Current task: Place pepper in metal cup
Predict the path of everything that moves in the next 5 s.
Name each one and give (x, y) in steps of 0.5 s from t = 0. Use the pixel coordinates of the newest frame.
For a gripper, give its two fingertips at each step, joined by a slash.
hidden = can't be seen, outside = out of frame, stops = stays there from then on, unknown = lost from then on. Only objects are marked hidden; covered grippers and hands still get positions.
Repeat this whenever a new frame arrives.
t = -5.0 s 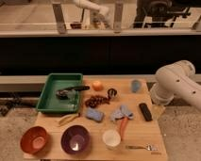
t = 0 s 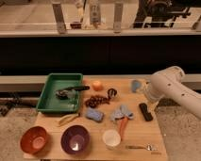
robot's right gripper: (149, 108)/(137, 89) (149, 107)/(136, 89) (149, 105)/(135, 88) (149, 103)/(134, 87) (148, 102)/(133, 87) (148, 100)/(132, 86) (147, 99)/(131, 86) stops

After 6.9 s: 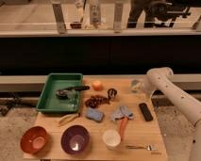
red chili pepper: (123, 127) (123, 127) (123, 127) (123, 127) (123, 127) (123, 127) (123, 128) (124, 129) (125, 130) (127, 130) (132, 123)
robot's right gripper: (147, 98)/(132, 88) (147, 98)/(132, 88) (147, 99)/(132, 88) (149, 99)/(132, 88) (148, 113)/(128, 101) (142, 125)/(121, 114) (139, 128)/(119, 118) (137, 129)/(117, 121) (132, 128)/(123, 124) (132, 127)/(125, 125) (137, 121)/(130, 116)

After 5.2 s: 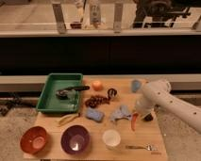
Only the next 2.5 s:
red chili pepper: (134, 121) (130, 107) (125, 103) (119, 96) (116, 90) (115, 86)
robot's right gripper: (138, 116)/(131, 111) (134, 102)/(128, 98) (128, 96)/(124, 92) (121, 89)/(117, 85) (120, 83)/(116, 79) (118, 79)/(116, 78)

